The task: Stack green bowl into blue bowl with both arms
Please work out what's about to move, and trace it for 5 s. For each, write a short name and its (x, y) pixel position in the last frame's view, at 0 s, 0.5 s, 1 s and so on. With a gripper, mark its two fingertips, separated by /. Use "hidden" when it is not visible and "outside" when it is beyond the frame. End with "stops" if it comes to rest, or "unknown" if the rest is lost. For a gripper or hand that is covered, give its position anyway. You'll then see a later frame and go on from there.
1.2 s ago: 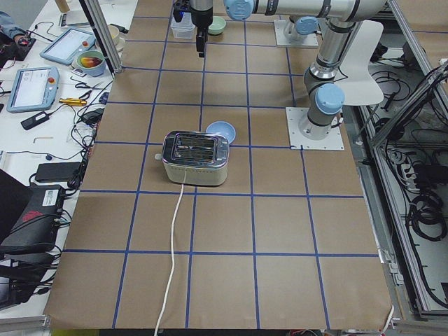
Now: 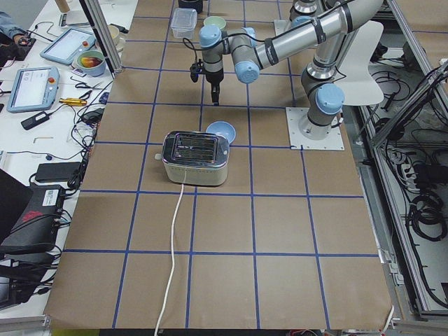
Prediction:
blue bowl: (221, 133) (221, 133) (221, 133) (212, 113) (204, 91) (203, 73) (202, 64) (201, 65) stops
green bowl: (215, 25) (215, 25) (215, 25) hidden hidden hidden hidden hidden hidden (201, 51) (201, 54)
black robot gripper: (216, 106)/(216, 102) (217, 117)/(217, 114) (218, 128)/(218, 125) (211, 106)/(210, 104) (203, 83)/(203, 81) (203, 65)/(203, 63) (200, 58)/(200, 56) (193, 65)/(192, 63) (189, 71)/(187, 68) (196, 67)/(196, 64) (199, 64)/(199, 61)

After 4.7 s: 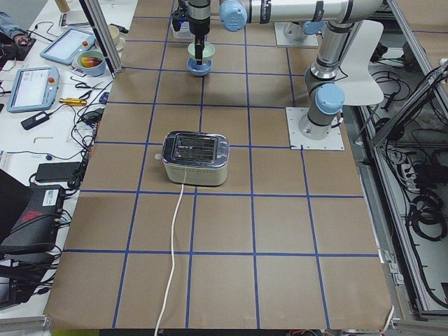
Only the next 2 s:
green bowl: (201, 51) (201, 56) (201, 59) stops

